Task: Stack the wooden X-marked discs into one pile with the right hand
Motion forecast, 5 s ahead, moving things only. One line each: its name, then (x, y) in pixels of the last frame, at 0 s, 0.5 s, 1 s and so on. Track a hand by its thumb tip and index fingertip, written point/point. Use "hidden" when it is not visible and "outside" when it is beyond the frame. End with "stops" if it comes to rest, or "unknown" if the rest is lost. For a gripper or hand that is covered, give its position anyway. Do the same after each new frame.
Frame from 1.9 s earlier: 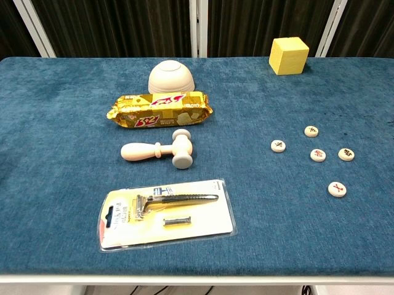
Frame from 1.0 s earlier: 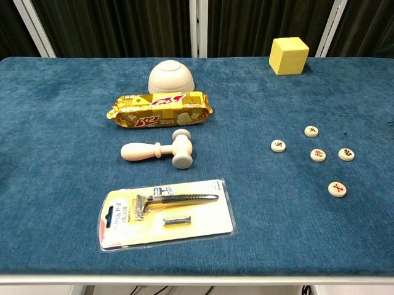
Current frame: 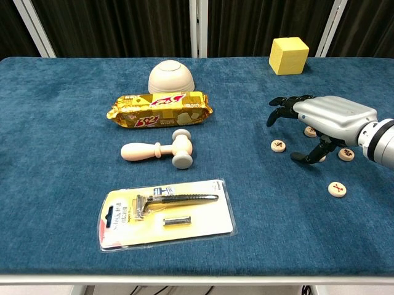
wooden disc with black mark: (278, 146) (278, 146) (279, 146) (288, 145) (320, 143) (327, 147) (322, 150) stops
right robot hand: (292, 156)/(268, 125) (289, 155)/(271, 134) (286, 154)/(273, 140) (294, 152)/(283, 139) (327, 149)/(314, 135) (334, 154)/(321, 140) (329, 157)/(317, 144) (329, 157)/(315, 144) (331, 158)/(312, 140) (332, 159)/(315, 143) (335, 146)/(317, 129)

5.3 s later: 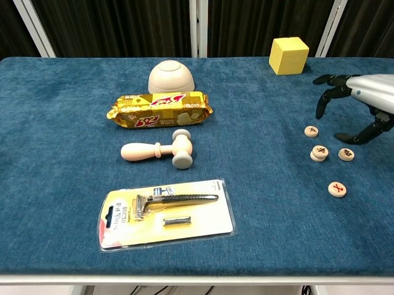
wooden disc with black mark: (311, 132) (311, 132) (311, 132) (314, 125) (326, 134) (327, 146) (325, 146) (323, 148) stops
right robot hand: (336, 136)/(318, 117) (322, 137)/(304, 116) (317, 140)/(307, 125) (319, 132)/(310, 120) (333, 140)/(321, 128) (335, 152)/(321, 140) (332, 153)/(318, 140) (331, 154)/(313, 137) (337, 159)/(311, 136) (349, 177)/(320, 153) (352, 197)/(327, 177)

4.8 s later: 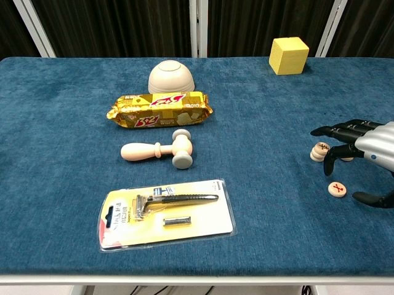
wooden disc with red X: (337, 189) (337, 189) (338, 188) (337, 167) (325, 144) stops
right robot hand: (355, 195)/(328, 174) (348, 199)/(326, 181) (346, 196)/(329, 181) (344, 175)/(330, 159) (331, 151)/(318, 136) (332, 151)/(320, 137) (332, 151)/(320, 137) (332, 152)/(316, 136) (360, 149)/(342, 130) (361, 160)/(342, 140) (355, 164)/(338, 145)

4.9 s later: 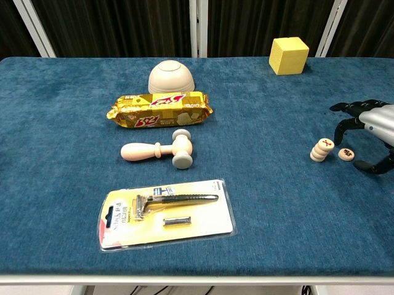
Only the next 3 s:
wooden disc with dense black character: (346, 154) (347, 155) (347, 144) (336, 140) (330, 140) stops
right robot hand: (356, 164)/(337, 144) (352, 163)/(340, 150) (352, 152)/(341, 138) (341, 148)/(329, 135) (335, 148)/(321, 133) (344, 146)/(321, 119) (386, 135)/(355, 84)

